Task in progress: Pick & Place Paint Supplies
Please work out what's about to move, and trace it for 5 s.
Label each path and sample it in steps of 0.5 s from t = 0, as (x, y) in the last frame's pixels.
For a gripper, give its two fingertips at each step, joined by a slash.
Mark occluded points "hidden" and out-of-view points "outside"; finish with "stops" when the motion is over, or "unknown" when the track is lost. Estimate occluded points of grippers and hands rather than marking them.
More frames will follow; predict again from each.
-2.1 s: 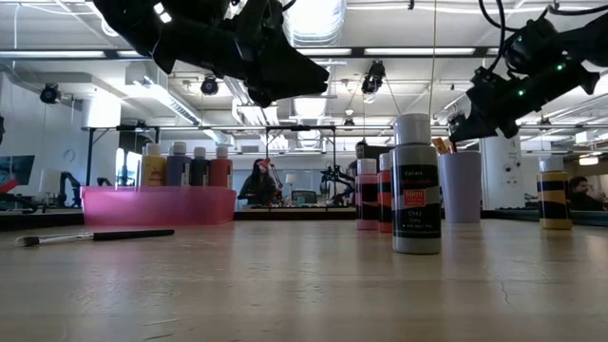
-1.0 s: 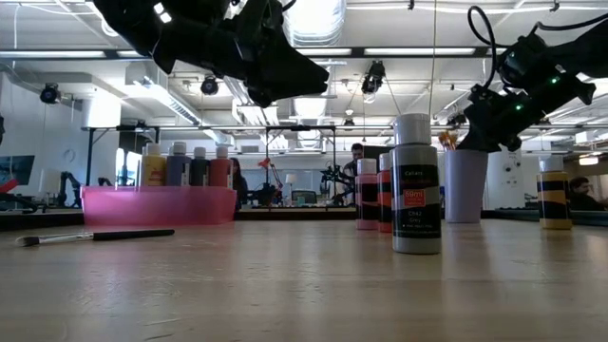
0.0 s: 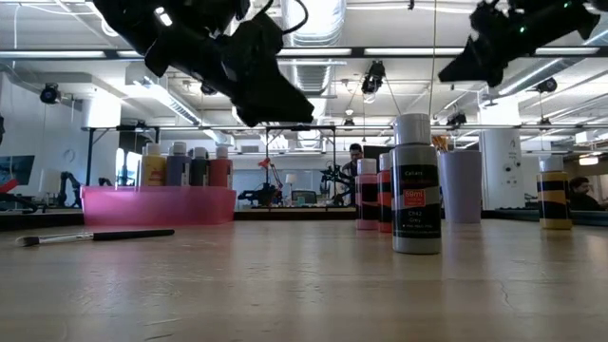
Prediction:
black-handled paintbrush: (95, 237) (95, 237) (95, 237) (95, 237) (95, 237) (96, 237) (99, 237) (129, 209) (210, 104) (260, 64) (323, 71)
robot's left gripper: (311, 117)/(312, 107) (231, 141)/(230, 133) (129, 154)/(132, 148) (62, 176)/(61, 174) (28, 227)/(28, 228) (30, 241)/(31, 241) (25, 242)/(25, 242) (53, 223)/(53, 223) (153, 129)/(153, 129) (228, 55)/(228, 55) (291, 61)/(291, 61)
robot's right gripper: (438, 77)/(439, 80) (434, 50)/(434, 52) (393, 57)/(393, 58) (370, 55)/(370, 56) (372, 43)/(372, 44) (372, 43)/(372, 44) (372, 43)/(371, 44) (372, 44)/(372, 45) (374, 51)/(374, 51) (375, 53)/(375, 53) (382, 43)/(380, 47)

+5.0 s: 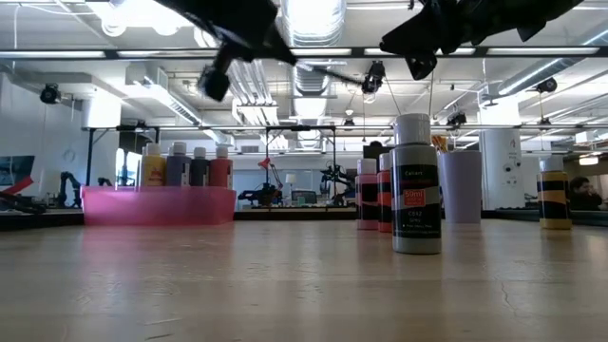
black-handled paintbrush: (323, 71) (364, 47) (395, 48) (409, 47) (408, 52) (405, 62) (402, 71) (402, 79) (407, 77) (413, 71) (431, 90)
robot's left gripper: (291, 61)/(291, 61) (330, 24)/(330, 24) (372, 24)/(372, 24) (376, 16)/(376, 16) (375, 23)/(375, 23) (375, 25)/(375, 25) (377, 24)/(374, 31) (330, 17)/(331, 42) (301, 87)/(309, 100) (299, 61)/(303, 57) (254, 31)/(253, 19)
robot's right gripper: (382, 43)/(380, 47) (390, 11)/(383, 27) (393, 15)/(384, 37) (390, 21)/(382, 41) (375, 25)/(369, 42) (376, 32)/(374, 37) (378, 38)/(378, 38) (382, 50)/(382, 50) (390, 48)/(390, 48) (401, 45)/(401, 45) (422, 66)/(422, 66)

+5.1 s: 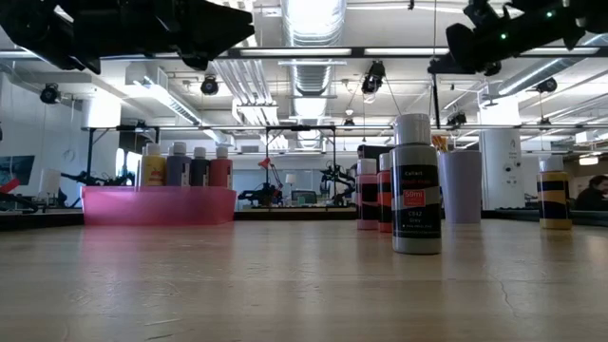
black-handled paintbrush: (435, 95) (443, 114) (451, 134) (455, 150) (457, 163) (458, 174) hidden hidden hidden hidden hidden
robot's left gripper: (254, 31)/(252, 19) (254, 32)/(253, 20) (254, 32)/(253, 20) (254, 33)/(253, 21) (254, 34)/(253, 22) (254, 34)/(253, 22) (255, 34)/(253, 22) (255, 40)/(254, 29) (263, 67)/(262, 60) (281, 86)/(282, 81) (317, 106)/(320, 104)
robot's right gripper: (428, 72)/(429, 72) (445, 91)/(445, 91) (445, 112)/(445, 112) (444, 130)/(444, 130) (451, 147)/(452, 147) (449, 148)/(454, 148) (448, 124)/(457, 125) (442, 60)/(445, 63) (424, 9)/(424, 10) (405, 7)/(405, 7) (409, 14)/(409, 14)

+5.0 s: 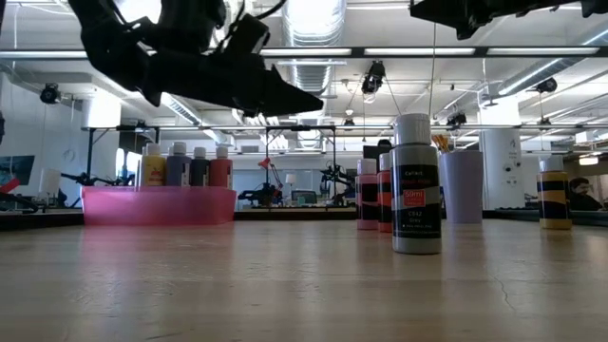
robot's left gripper: (317, 106)/(320, 104) (339, 118)/(347, 114) (338, 144)/(348, 142) (324, 137)/(334, 138) (291, 120)/(299, 120) (263, 113)/(274, 112) stops
robot's right gripper: (409, 14)/(409, 14) (409, 15)/(409, 15) (409, 15)/(409, 15) (412, 59)/(412, 59) (404, 100)/(405, 102) (378, 121)/(380, 126) (400, 133)/(402, 134) (463, 167)/(464, 172) (446, 181)/(445, 185) (432, 189)/(433, 192) (419, 195)/(421, 197)

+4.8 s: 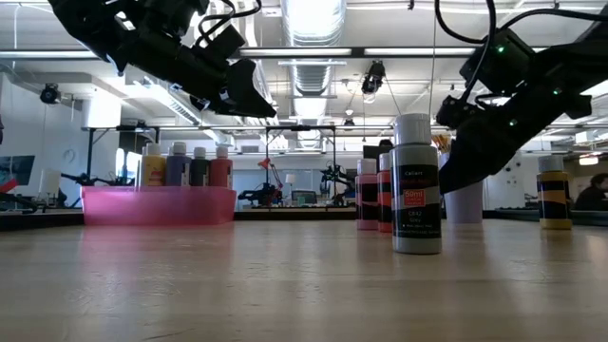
brown paint bottle: hidden hidden hidden hidden (432, 159) (420, 117) (409, 76) (388, 73) (374, 70) stops
robot's left gripper: (263, 115)/(273, 114) (263, 115)/(273, 114) (263, 115)/(273, 114) (263, 115)/(273, 114) (275, 103)/(284, 98) (294, 79)/(301, 68) (343, 61)/(347, 47) (356, 56)/(360, 40) (364, 49)/(368, 34) (379, 47)/(384, 32) (382, 51)/(388, 37)
robot's right gripper: (424, 195)/(427, 197) (414, 195)/(416, 196) (413, 193)/(415, 194) (414, 193)/(415, 194) (421, 154)/(421, 158) (415, 72)/(412, 81) (398, 70)/(391, 79) (369, 74)/(366, 81) (362, 64)/(360, 71) stops

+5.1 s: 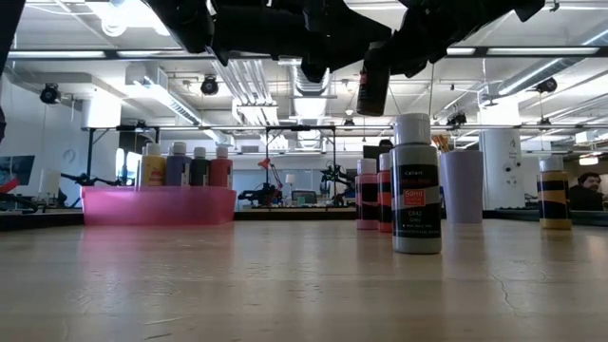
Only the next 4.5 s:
brown paint bottle: (375, 74) (374, 74) (373, 74) (373, 74) (373, 75) (367, 89) (337, 97) (285, 87) (252, 96) (231, 113)
robot's left gripper: (382, 52)/(388, 38) (382, 57)/(387, 43) (381, 61)/(386, 48) (381, 63)/(385, 53) (381, 62)/(385, 54) (381, 64)/(384, 57) (353, 65)/(356, 59) (299, 64)/(304, 62) (258, 77)/(264, 76) (233, 96)/(241, 95)
robot's right gripper: (364, 66)/(361, 73) (362, 63)/(359, 70) (361, 63)/(359, 69) (361, 62)/(359, 69) (361, 62)/(359, 69) (364, 65)/(361, 73) (366, 55)/(361, 69) (369, 72)/(368, 80) (359, 83)/(364, 90) (355, 80)/(365, 86)

